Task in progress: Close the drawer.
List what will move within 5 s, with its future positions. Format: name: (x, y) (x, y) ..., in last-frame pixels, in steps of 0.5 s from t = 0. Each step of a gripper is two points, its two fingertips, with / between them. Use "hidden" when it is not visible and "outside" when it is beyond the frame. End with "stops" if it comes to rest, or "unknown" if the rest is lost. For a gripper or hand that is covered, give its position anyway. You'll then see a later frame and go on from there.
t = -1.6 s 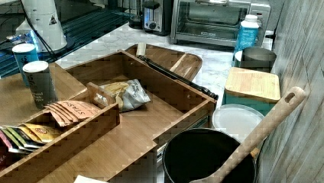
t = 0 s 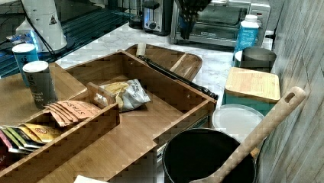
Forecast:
wooden drawer with black handle: (142, 96) (142, 96) (142, 96) (142, 96) (142, 96) (142, 96) (142, 96) (139, 98) (124, 105) (108, 113) (96, 119)
black robot gripper: (186, 39)/(183, 38) (192, 52)/(188, 50) (197, 62)/(194, 60) (201, 68)/(197, 66) (196, 71)/(193, 69) (190, 78)/(187, 76) (186, 82)/(183, 80) (184, 84)/(181, 82) (171, 94)/(168, 91) (158, 103)/(155, 101) (145, 111)/(141, 108)

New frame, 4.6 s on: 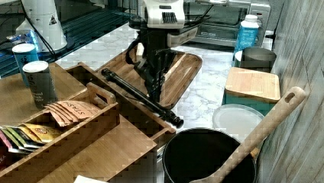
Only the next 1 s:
wooden drawer with black handle: (105, 114) (94, 121) (87, 124)
black robot gripper: (155, 105)/(152, 103) (142, 112)/(138, 109) (134, 116)/(130, 113)

